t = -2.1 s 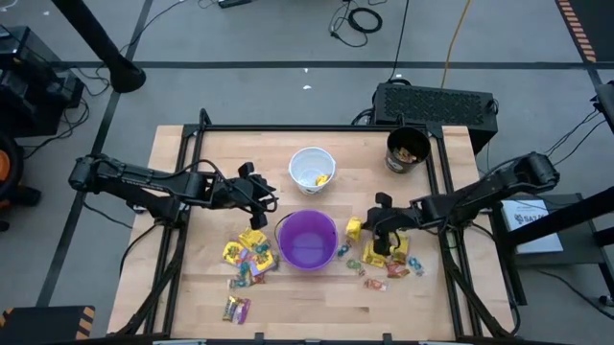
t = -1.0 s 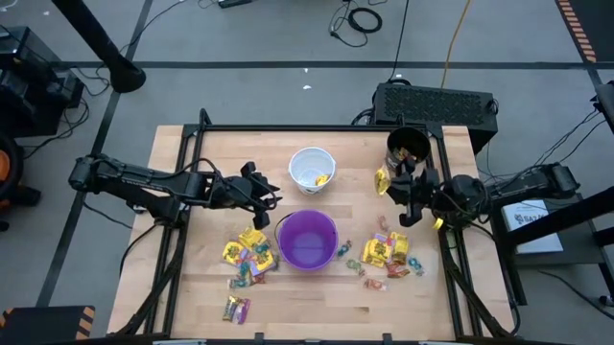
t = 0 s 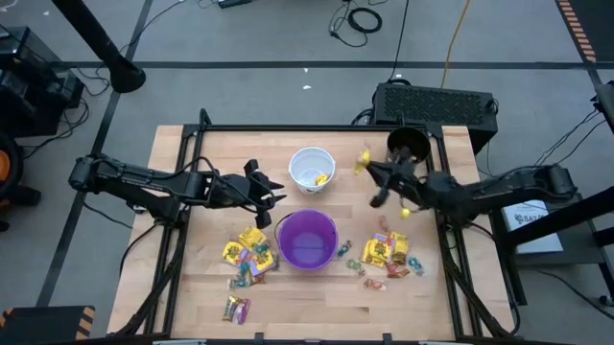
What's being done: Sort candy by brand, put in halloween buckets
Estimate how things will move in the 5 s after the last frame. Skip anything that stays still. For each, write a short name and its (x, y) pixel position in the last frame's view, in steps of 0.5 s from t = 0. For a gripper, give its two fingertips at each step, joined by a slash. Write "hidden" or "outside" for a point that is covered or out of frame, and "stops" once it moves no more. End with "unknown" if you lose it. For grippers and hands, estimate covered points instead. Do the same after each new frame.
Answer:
small yellow candy packet: (362, 161) (319, 157) (317, 168) (316, 174) stops
teal wrapped candy: (238, 283) (238, 283) (238, 283) (238, 283) (238, 283) (238, 283) (240, 281) (247, 277) (240, 233) (244, 219) (265, 241)
robot's left gripper: (284, 186)/(286, 195) (284, 188)/(286, 197) (272, 205)/(274, 213) (250, 264)/(251, 273) (234, 285)/(235, 294) (228, 279)/(230, 288) (233, 278)/(234, 282) (238, 278)/(238, 278) (241, 227)/(241, 227) (238, 204)/(238, 204) (267, 242)/(267, 242)
robot's right gripper: (362, 160)/(362, 160) (324, 158)/(324, 158) (326, 163)/(330, 153) (339, 205)/(340, 194) stops

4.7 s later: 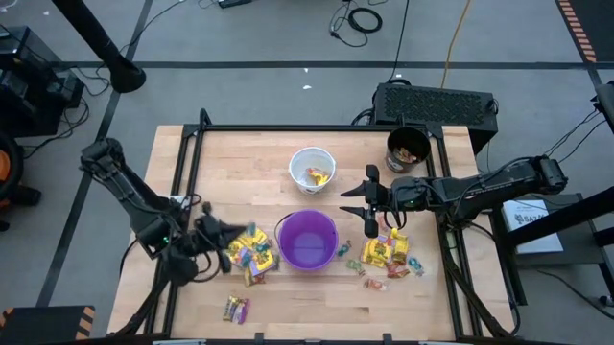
teal wrapped candy: (251, 229) (274, 248) (293, 230) (299, 238) (306, 245) (313, 253) stops
green wrapped candy: (355, 266) (355, 266) (355, 266) (355, 266) (355, 266) (355, 266) (355, 266) (353, 263) (347, 247) (347, 243) (346, 239)
robot's left gripper: (251, 229)/(251, 229) (276, 243)/(276, 243) (291, 226)/(291, 226) (294, 215)/(295, 227) (280, 209)/(282, 221) (279, 207)/(281, 220) (279, 207)/(281, 220) (279, 207)/(281, 220) (279, 207)/(281, 220) (278, 210)/(280, 222) (277, 214)/(279, 227)
robot's right gripper: (340, 207)/(341, 196) (340, 207)/(341, 196) (344, 209)/(344, 199) (344, 209)/(344, 198) (365, 233)/(366, 222) (358, 268)/(360, 258) (357, 270)/(359, 262) (355, 271)/(356, 269) (353, 236)/(353, 233) (344, 218)/(345, 216) (346, 242)/(345, 239)

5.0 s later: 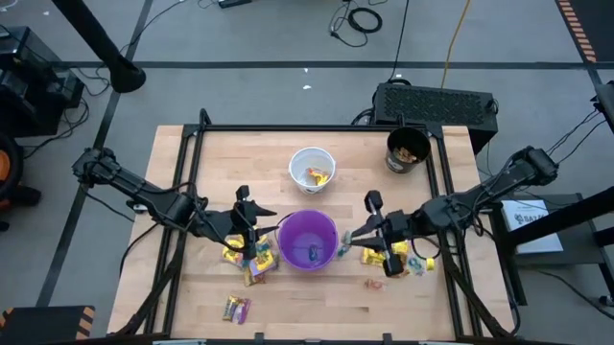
green wrapped candy: (346, 239) (326, 230) (308, 224) (304, 234) (301, 241) stops
large yellow candy packet: (253, 238) (253, 238) (253, 238) (253, 238) (254, 236) (257, 233) (260, 229) (259, 218) (256, 205) (254, 191) (259, 174)
robot's left gripper: (277, 214)/(279, 227) (271, 208)/(273, 220) (250, 208)/(254, 219) (234, 221)/(240, 231) (236, 227)/(241, 241) (242, 233)/(243, 239) (248, 228)/(248, 228) (250, 197)/(250, 197) (250, 185)/(250, 186) (245, 187)/(245, 187) (251, 171)/(251, 172)
robot's right gripper: (346, 242)/(345, 239) (320, 223)/(320, 221) (313, 225)/(315, 216) (328, 232)/(327, 219) (326, 226)/(326, 214) (326, 226)/(327, 215) (329, 234)/(329, 223) (333, 235)/(334, 223) (333, 227)/(334, 215) (337, 216)/(337, 205) (342, 189)/(345, 179)

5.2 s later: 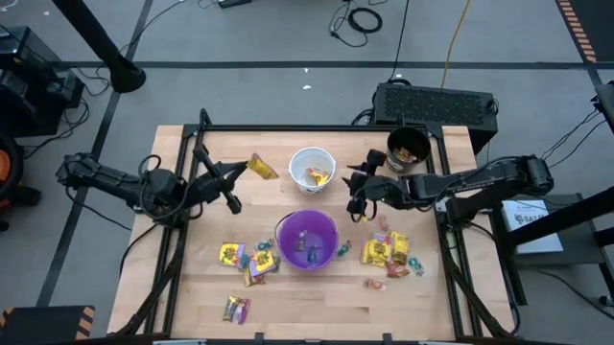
large yellow candy packet: (262, 167) (264, 156) (268, 151) (282, 157) (296, 163) (311, 169) stops
red-brown candy packet: (397, 270) (397, 270) (397, 270) (397, 270) (397, 270) (397, 270) (397, 270) (397, 270) (396, 273) (388, 251) (385, 209)
robot's left gripper: (251, 162)/(251, 162) (253, 154)/(253, 154) (257, 149)/(257, 149) (285, 147)/(285, 147) (292, 148)/(300, 157) (285, 179)/(290, 192) (281, 189)/(286, 202) (281, 192)/(286, 205) (282, 203)/(284, 217) stops
robot's right gripper: (343, 177)/(347, 167) (349, 170)/(353, 161) (338, 180)/(339, 171) (335, 177)/(336, 170) (340, 193)/(341, 186) (372, 215)/(374, 208) (388, 267)/(390, 260) (400, 279)/(402, 270) (402, 278)/(402, 275) (395, 267)/(395, 267) (388, 205)/(388, 205)

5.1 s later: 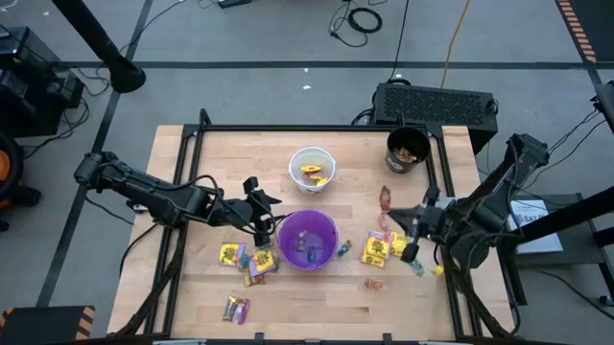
red-brown candy packet: (385, 199) (369, 246) (392, 150) (407, 126) hidden (406, 153) stops
teal wrapped candy: (244, 261) (244, 261) (244, 261) (244, 261) (244, 261) hidden hidden hidden hidden (260, 241) (268, 239)
robot's left gripper: (282, 202)/(285, 215) (283, 201)/(286, 215) (283, 201)/(286, 215) (282, 201)/(285, 215) (276, 209)/(279, 223) (248, 242)/(251, 255) (242, 261)/(245, 274) (242, 260)/(246, 272) (243, 260)/(244, 262) (255, 252)/(255, 253) (238, 218)/(239, 219)
robot's right gripper: (385, 211)/(385, 211) (374, 250)/(374, 250) (390, 145)/(390, 145) (402, 139)/(403, 138) (385, 153)/(395, 146) (365, 197)/(370, 185) stops

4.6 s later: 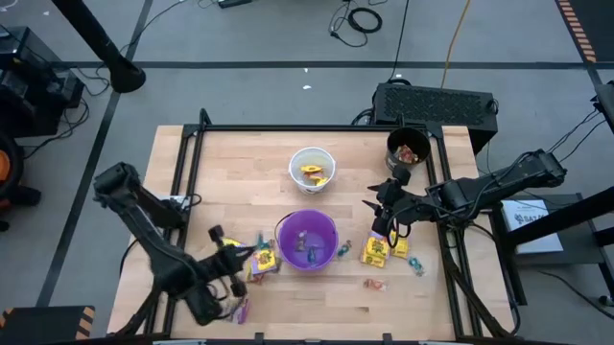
teal wrapped candy: (260, 241) (270, 238) (279, 236) (289, 237) (300, 241) (308, 244) stops
robot's left gripper: (256, 246)/(257, 247) (239, 219)/(239, 220) (261, 227)/(262, 228) (287, 253)/(287, 254) (301, 237)/(301, 238) (305, 233)/(305, 238) (291, 227)/(292, 238) (284, 217)/(285, 228) stops
robot's right gripper: (363, 201)/(368, 189) (363, 201)/(368, 189) (363, 201)/(368, 189) (364, 207)/(367, 195) (365, 213)/(368, 201) (357, 229)/(359, 217) (350, 244)/(351, 232) (348, 247)/(348, 237) (348, 247)/(348, 240) (348, 244)/(348, 243) (355, 251)/(355, 246)

